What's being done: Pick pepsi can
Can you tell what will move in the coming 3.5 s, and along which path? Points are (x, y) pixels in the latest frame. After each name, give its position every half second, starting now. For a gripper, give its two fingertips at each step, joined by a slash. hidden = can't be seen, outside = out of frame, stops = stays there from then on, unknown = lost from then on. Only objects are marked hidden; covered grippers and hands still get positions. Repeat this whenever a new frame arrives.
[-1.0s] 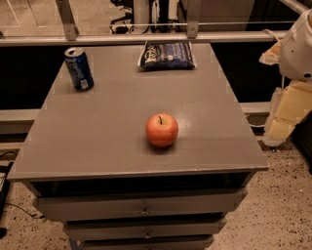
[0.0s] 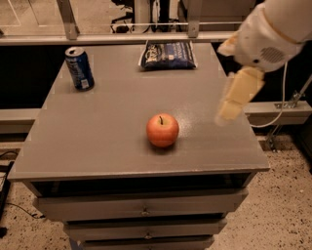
robot gripper: (221, 123)/(219, 113) (162, 101)/(163, 93) (143, 92)/(144, 84) (131, 87)/(132, 78) (106, 84)/(108, 73) (81, 80)/(84, 68) (72, 75)/(74, 64) (70, 69)/(72, 60)

